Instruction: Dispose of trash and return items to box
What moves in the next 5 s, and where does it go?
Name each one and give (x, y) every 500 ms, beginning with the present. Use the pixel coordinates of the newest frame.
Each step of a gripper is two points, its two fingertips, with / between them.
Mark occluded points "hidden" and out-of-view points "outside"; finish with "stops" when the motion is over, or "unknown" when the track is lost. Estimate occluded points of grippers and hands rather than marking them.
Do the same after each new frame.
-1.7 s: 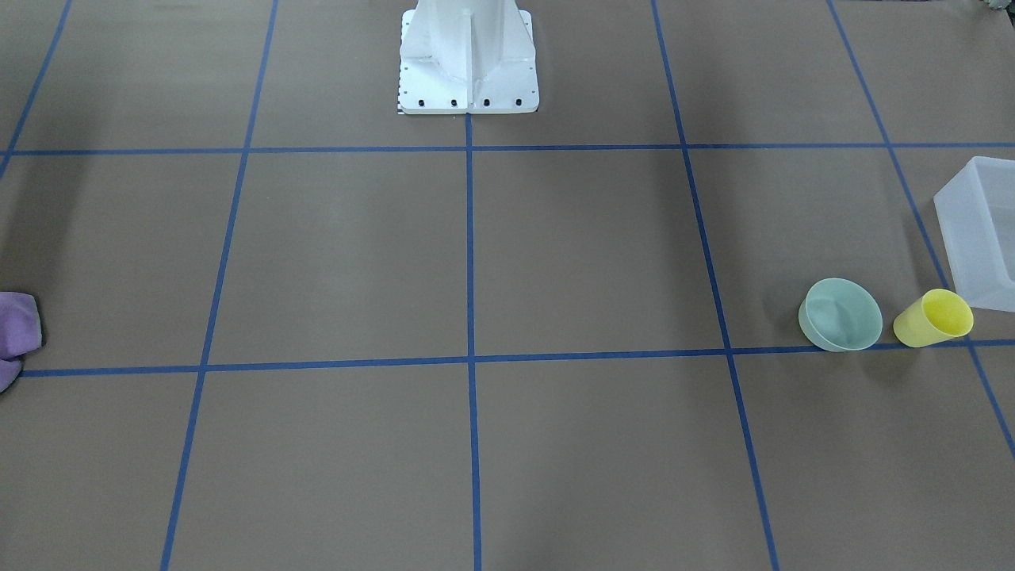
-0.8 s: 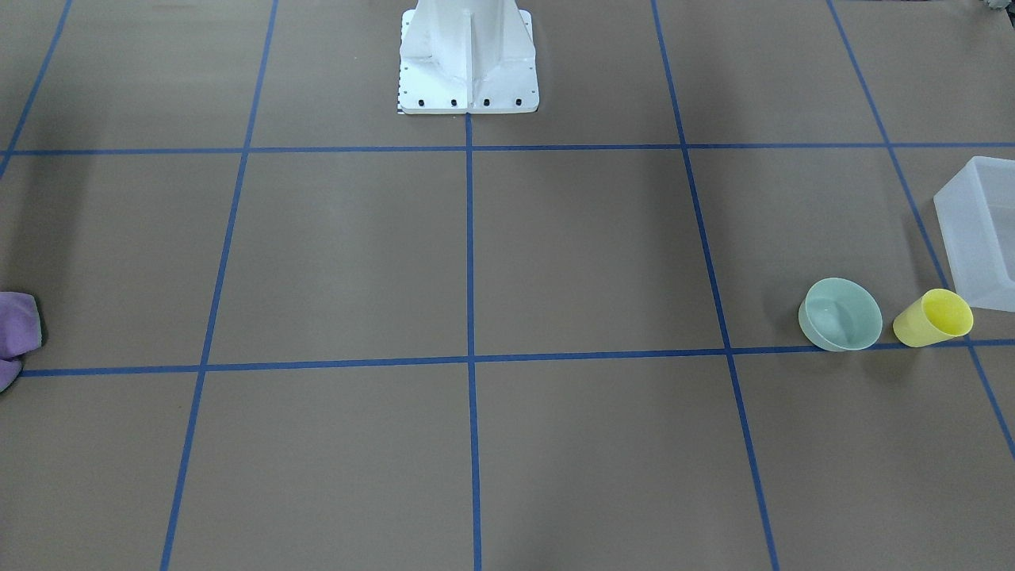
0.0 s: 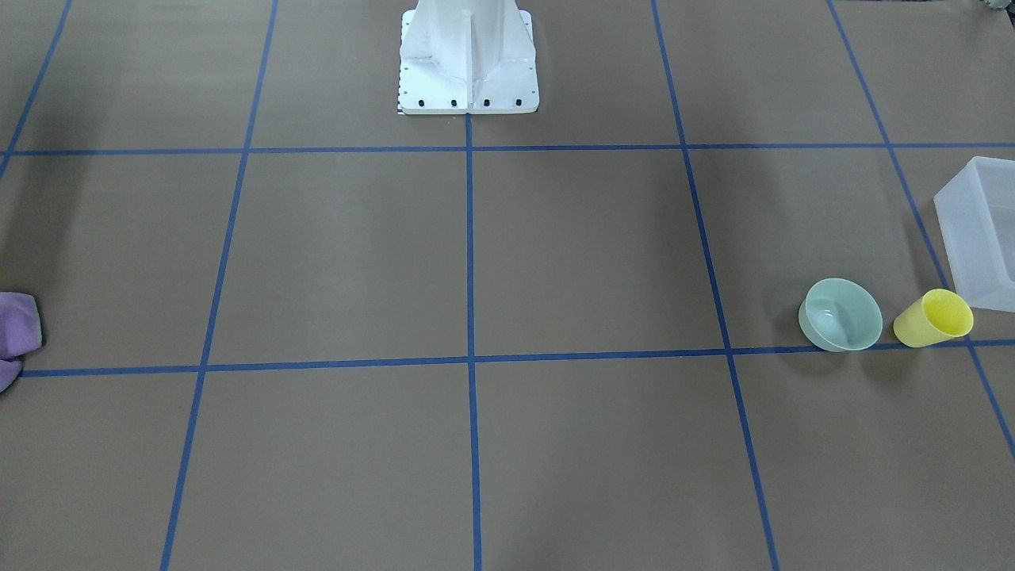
yellow cup: (932, 319) (932, 319) (932, 319) (932, 319) (948, 313) (991, 297) hidden hidden hidden hidden hidden
robot's left gripper: outside outside/(1008, 260) outside/(986, 314) (989, 348)/(934, 325) (954, 337)/(948, 334) (1001, 323)/(999, 322) outside outside outside outside outside

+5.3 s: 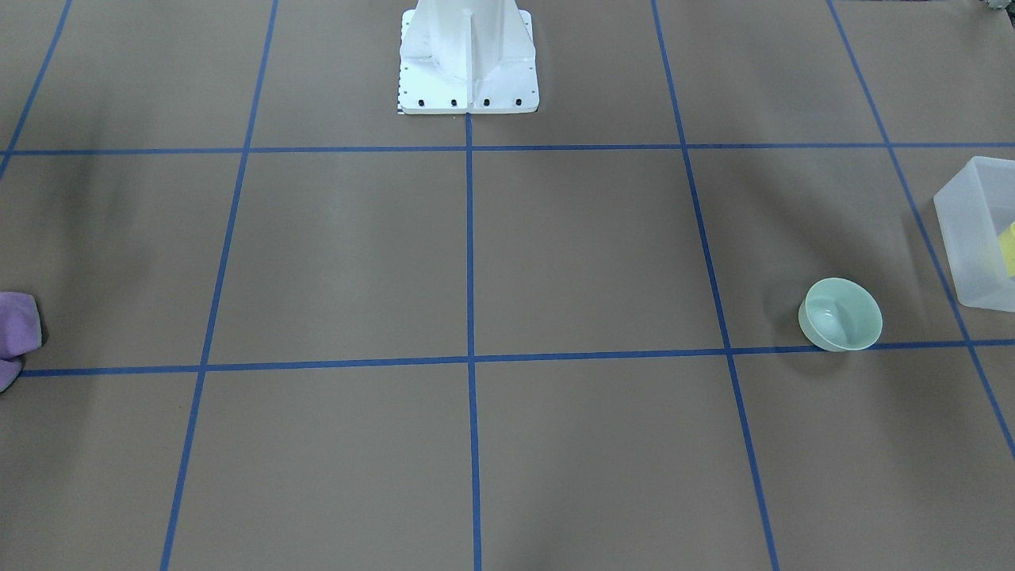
pale green bowl: (841, 314) (841, 314) (841, 314) (841, 314) (841, 314) (841, 314) (841, 314) (841, 314) (857, 312) (879, 309) hidden
robot's left gripper: outside outside outside/(975, 288) (890, 323)/(848, 321) (851, 331)/(840, 330) (843, 324)/(833, 322) (909, 327)/(878, 319) (902, 335)/(871, 328) (882, 333)/(859, 327) (877, 325)/(876, 324) outside/(1013, 315)

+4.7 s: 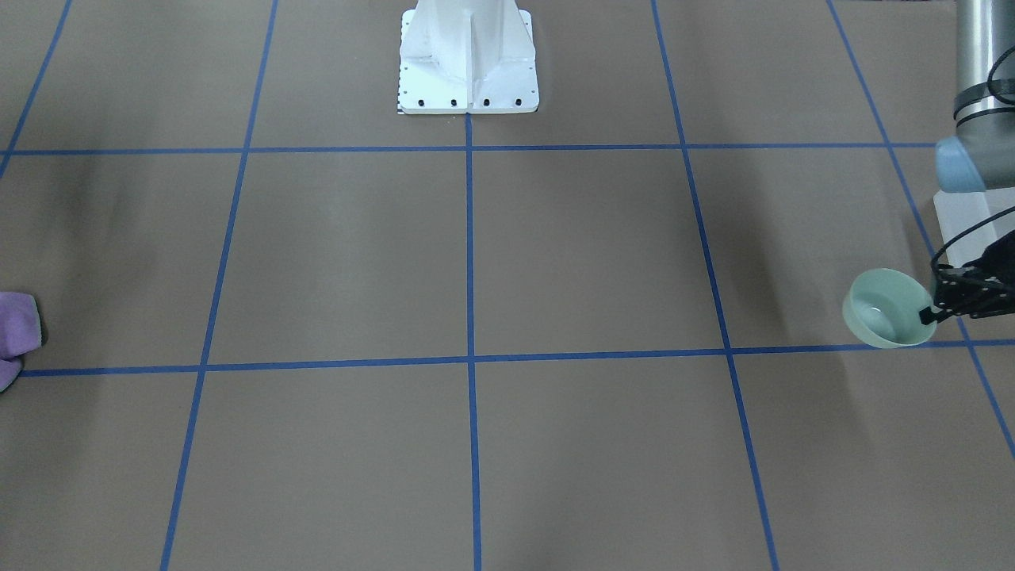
robot's left gripper: (921, 321)/(920, 321) outside outside outside outside outside outside outside outside outside outside

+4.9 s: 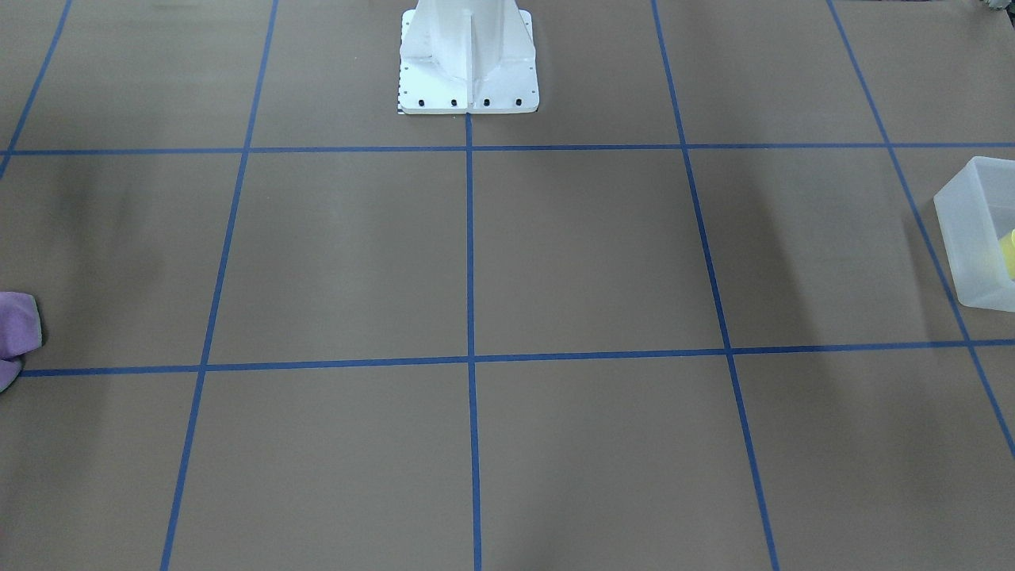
robot's right gripper: outside (1, 252)/outside (33, 261)/outside (14, 298)/outside outside outside outside outside outside outside outside

